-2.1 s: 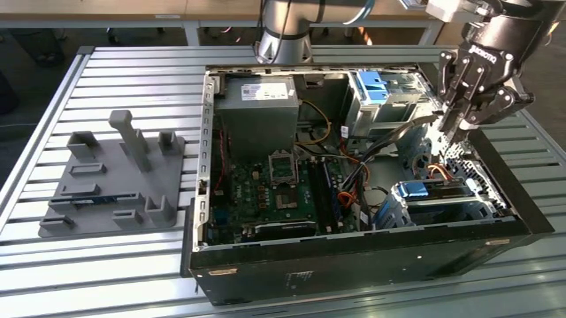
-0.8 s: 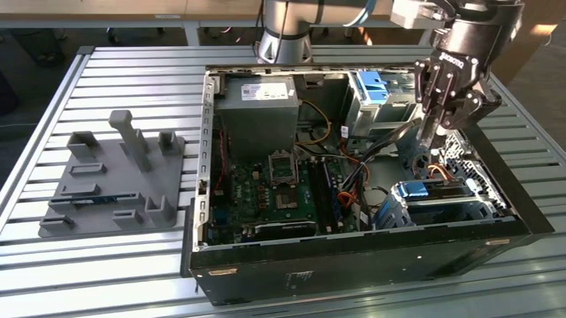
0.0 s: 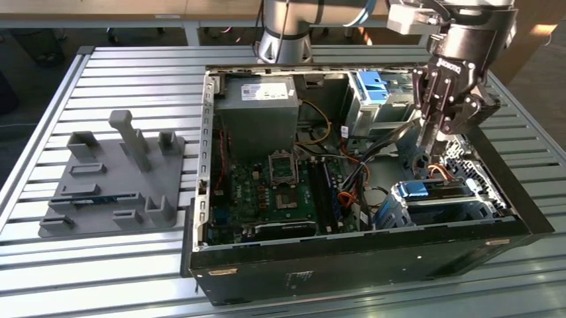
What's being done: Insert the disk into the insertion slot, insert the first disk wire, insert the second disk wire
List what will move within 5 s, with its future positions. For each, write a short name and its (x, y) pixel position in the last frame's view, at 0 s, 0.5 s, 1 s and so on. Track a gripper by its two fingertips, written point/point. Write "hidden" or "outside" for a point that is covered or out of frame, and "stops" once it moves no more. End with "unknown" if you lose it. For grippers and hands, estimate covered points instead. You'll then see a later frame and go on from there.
gripper: (425, 147)/(433, 155) (425, 150)/(434, 157) (425, 151)/(433, 158) (426, 153)/(435, 160) (426, 155)/(435, 162) (426, 157)/(435, 163) stops

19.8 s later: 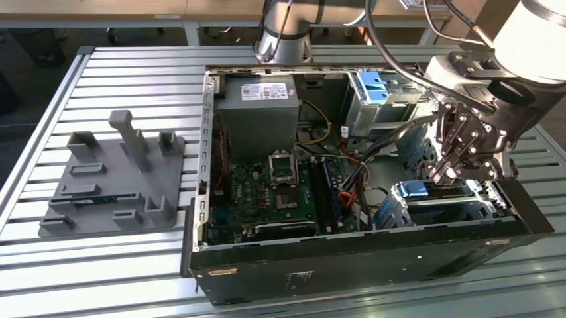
gripper: (439, 179)/(441, 181) (439, 179)/(441, 182) (439, 180)/(441, 183) (439, 180)/(440, 183) (439, 181)/(440, 183) (439, 181)/(440, 184) (438, 182)/(440, 184) (438, 183)/(440, 186) (439, 184)/(440, 187) (440, 174)/(447, 187) (445, 166)/(453, 180)

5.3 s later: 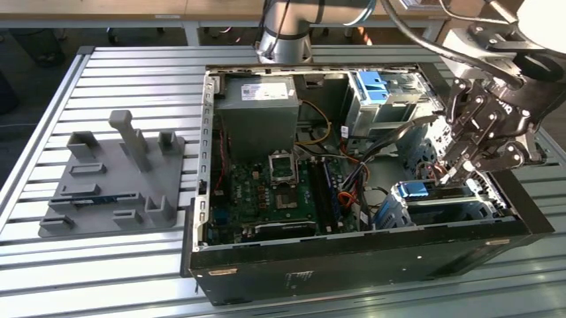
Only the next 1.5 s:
gripper: (448, 160)/(457, 175) (456, 150)/(466, 165) (462, 147)/(469, 157) (465, 151)/(465, 152)

